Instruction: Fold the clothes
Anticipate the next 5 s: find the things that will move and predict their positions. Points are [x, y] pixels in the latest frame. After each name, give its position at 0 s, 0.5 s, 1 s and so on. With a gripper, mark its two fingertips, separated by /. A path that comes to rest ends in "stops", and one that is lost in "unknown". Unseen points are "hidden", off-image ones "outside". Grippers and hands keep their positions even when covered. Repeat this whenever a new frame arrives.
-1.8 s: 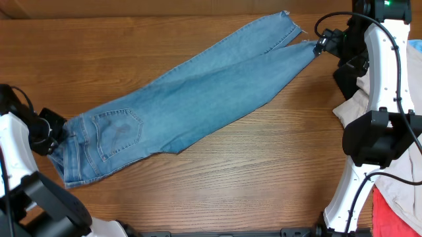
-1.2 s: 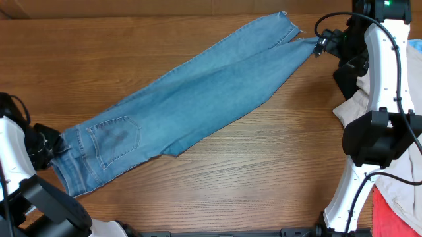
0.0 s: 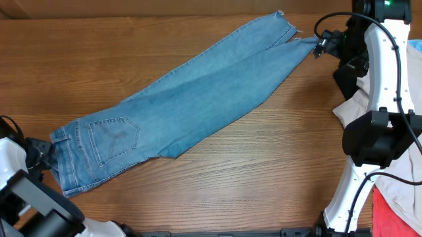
blue jeans: [185, 109] [174, 107] [157, 103] [141, 99] [147, 101] [163, 108] [178, 114] stops
robot's left gripper: [42, 174]/[50, 155] [53, 159]/[53, 159] outside [17, 141]/[34, 110] [49, 128]/[71, 102] [51, 129]/[73, 103] [51, 129]/[73, 103] [49, 129]/[72, 104] [45, 128]/[70, 104] stops
robot's right gripper: [316, 59]/[346, 73] [316, 60]/[346, 74] [315, 60]/[345, 74] [293, 51]/[323, 58] [259, 61]/[284, 63] [269, 71]/[269, 71] [304, 108]/[304, 108] [306, 108]/[313, 109] [326, 91]/[339, 95] [307, 110]/[323, 116] [302, 119]/[316, 125]

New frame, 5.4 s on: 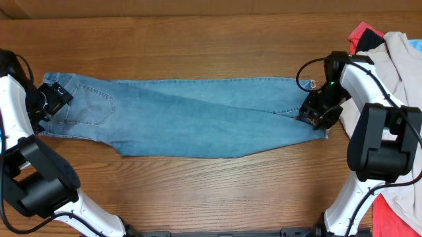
blue jeans: [181, 115] [181, 115] [181, 114] [187, 106] [188, 105] [188, 105] [188, 105] [189, 104] [189, 104] [184, 106] [174, 107]
robot's left gripper: [45, 129]/[70, 105] [45, 129]/[70, 105] [45, 129]/[70, 105] [45, 129]/[70, 105] [42, 116]/[66, 93] [39, 92]/[64, 74] [48, 93]/[73, 79] [65, 89]/[79, 83] [70, 82]/[73, 81] [49, 107]/[49, 107] [33, 116]/[33, 115]
robot's right gripper: [301, 121]/[314, 129] [302, 126]/[310, 131] [308, 126]/[308, 126] [324, 82]/[324, 83] [324, 75]/[324, 75] [324, 78]/[324, 78] [326, 81]/[327, 82] [327, 82]/[327, 82] [327, 82]/[327, 82] [327, 80]/[328, 80] [329, 62]/[329, 62]

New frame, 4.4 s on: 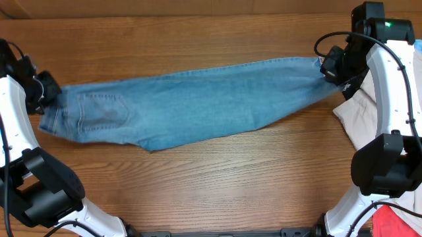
blue jeans: [186, 105] [176, 107] [169, 108] [169, 109] [170, 109] [170, 109] [170, 109] [169, 110] [169, 111] [169, 112] [174, 121]
robot's left gripper: [53, 101]/[54, 101] [34, 115]/[34, 115] [36, 117]/[36, 117] [41, 121]/[42, 120] [31, 126]/[45, 114] [29, 131]/[48, 115] [47, 130]/[56, 121] [62, 156]/[69, 149] [58, 162]/[65, 154] [58, 163]/[66, 154] [60, 158]/[64, 154]
robot's right gripper: [327, 80]/[328, 80] [328, 74]/[329, 74] [321, 61]/[321, 61] [319, 61]/[319, 61] [306, 38]/[320, 46] [313, 63]/[330, 71] [318, 79]/[336, 87] [316, 85]/[334, 93] [306, 69]/[323, 77] [296, 69]/[306, 73] [321, 96]/[321, 96]

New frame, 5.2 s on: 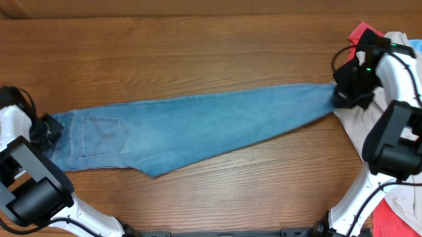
blue jeans: [181, 128] [188, 131] [186, 130] [182, 124] [179, 124] [179, 124] [184, 123] [200, 120] [177, 121] [163, 122] [160, 121]
robot's left gripper: [51, 143]/[55, 139] [63, 140]/[71, 132] [87, 149]/[88, 148] [75, 129]/[76, 128] [52, 122]/[67, 109] [62, 123]/[75, 110] [64, 128]/[78, 114] [66, 131]/[80, 117] [69, 129]/[84, 115] stops
robot's right gripper: [339, 108]/[340, 108] [342, 118]/[348, 122] [343, 118]/[349, 122] [336, 116]/[342, 120] [330, 113]/[344, 120] [323, 126]/[336, 132] [328, 124]/[329, 124] [337, 103]/[338, 103] [233, 97]/[234, 97] [191, 113]/[191, 113] [181, 117]/[182, 116]

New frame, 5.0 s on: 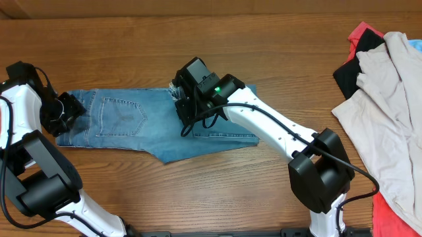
robot's left gripper: [71, 128]/[87, 114] [71, 128]/[87, 114] [70, 129]/[87, 114] [70, 129]/[87, 114] [70, 129]/[87, 114] [70, 129]/[87, 114] [70, 129]/[87, 114] [69, 128]/[87, 113] [53, 114]/[76, 100] [63, 126]/[84, 112] [80, 115]/[81, 115]
robot's right gripper: [181, 117]/[182, 116] [169, 126]/[179, 121] [183, 127]/[197, 120] [168, 145]/[184, 134] [176, 138]/[183, 133] [173, 123]/[173, 123] [159, 117]/[165, 112] [176, 118]/[187, 111] [213, 101]/[226, 97] stops

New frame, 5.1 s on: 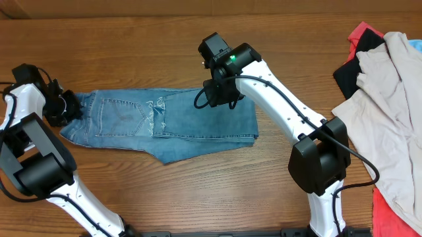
blue jeans: [162, 121] [94, 118] [121, 99] [145, 91] [147, 88] [148, 85] [152, 86] [156, 93] stops
robot's left gripper: [80, 115]/[81, 115] [4, 111]/[4, 110] [76, 64]/[77, 63] [118, 56]/[119, 55] [120, 53]/[121, 53] [125, 48]/[125, 47] [144, 47]/[146, 47] [164, 59]/[176, 56] [156, 65]/[170, 62] [137, 65]/[152, 63] [136, 66]/[151, 64]
robot's right gripper: [213, 101]/[227, 98] [261, 85]/[275, 86] [261, 85]/[275, 85] [236, 82]/[246, 81] [212, 98]/[222, 95] [203, 106]/[212, 104] [200, 108]/[209, 105] [200, 108]/[209, 105] [202, 111]/[212, 108] [190, 98]/[202, 95] [183, 104]/[195, 101]

